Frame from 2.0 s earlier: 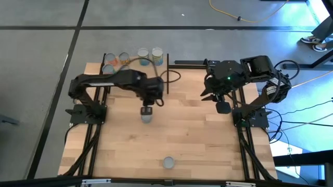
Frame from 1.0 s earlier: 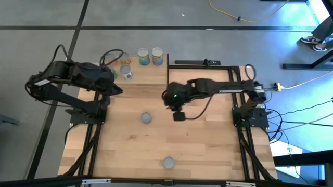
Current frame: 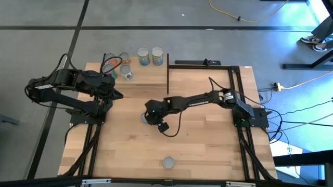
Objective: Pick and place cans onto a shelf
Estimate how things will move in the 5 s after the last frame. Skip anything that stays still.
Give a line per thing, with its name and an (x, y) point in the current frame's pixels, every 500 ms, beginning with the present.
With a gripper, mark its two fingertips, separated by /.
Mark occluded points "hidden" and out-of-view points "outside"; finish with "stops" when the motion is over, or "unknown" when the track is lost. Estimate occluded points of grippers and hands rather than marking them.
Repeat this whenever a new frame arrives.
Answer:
short teal can: (146, 118) (146, 118) (146, 118) hidden hidden hidden hidden (149, 74) (147, 76) stops
robot's right gripper: (149, 123)/(148, 120) (150, 123)/(148, 120) (149, 125)/(147, 122) (148, 122)/(147, 120) (149, 122)/(149, 121) (147, 115)/(147, 115) (143, 95)/(143, 95) (148, 79)/(148, 79) (146, 79)/(146, 79) (144, 82)/(144, 82) (143, 82)/(143, 81)

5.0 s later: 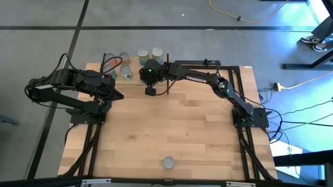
robot's left gripper: (124, 97)/(124, 98) (124, 97)/(124, 98) (124, 97)/(124, 98) (124, 102)/(124, 103) (144, 125)/(143, 126) (153, 143)/(153, 144) (158, 143)/(158, 145) (165, 151)/(165, 153) (167, 153)/(168, 155) stops
robot's right gripper: (143, 82)/(143, 81) (143, 80)/(144, 79) (141, 80)/(142, 77) (150, 69)/(150, 65) (188, 70)/(188, 66) (201, 71)/(201, 67) stops

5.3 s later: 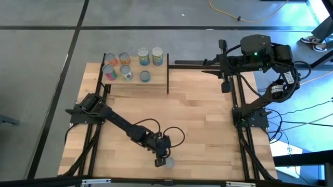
short silver-topped can: (169, 163) (168, 162) (167, 161) (165, 162) (165, 161) (166, 159) (165, 147) (162, 116) (160, 85) (158, 64) (158, 70)
robot's left gripper: (168, 153)/(168, 155) (167, 156)/(167, 158) (168, 155)/(168, 157) (167, 155)/(167, 157) (167, 155)/(167, 157) (167, 153)/(167, 154) (167, 145)/(167, 145) (166, 115)/(166, 115) (157, 76)/(157, 76) (157, 66)/(157, 66) (159, 69)/(159, 69)

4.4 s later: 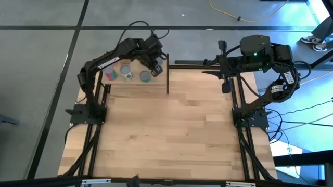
short silver-topped can: (158, 63) (158, 69) (157, 75) stops
robot's left gripper: (155, 66)/(155, 66) (159, 68)/(159, 68) (157, 70)/(157, 70) (156, 71)/(157, 72) (156, 68)/(156, 69) (155, 69)/(155, 70) (124, 74)/(124, 74) (97, 75)/(97, 75) (92, 83)/(92, 83) (92, 88)/(92, 88) (100, 92)/(100, 92)
robot's right gripper: (202, 72)/(201, 68) (202, 72)/(201, 68) (202, 72)/(201, 68) (202, 72)/(201, 68) (202, 72)/(201, 68) (205, 71)/(205, 66) (208, 65)/(208, 64) (216, 71)/(216, 71) (220, 75)/(220, 75) (220, 83)/(220, 83) (220, 90)/(220, 90)

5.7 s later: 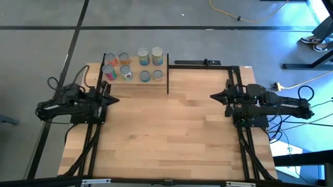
robot's left gripper: (119, 100)/(119, 100) (130, 103)/(130, 103) (132, 103)/(132, 103) (132, 105)/(132, 105) (132, 107)/(132, 107) (132, 109)/(132, 109) (132, 105)/(132, 105) stops
robot's right gripper: (210, 96)/(210, 96) (205, 99)/(205, 99) (204, 102)/(204, 102) (204, 103)/(204, 103) (203, 106)/(203, 106) stops

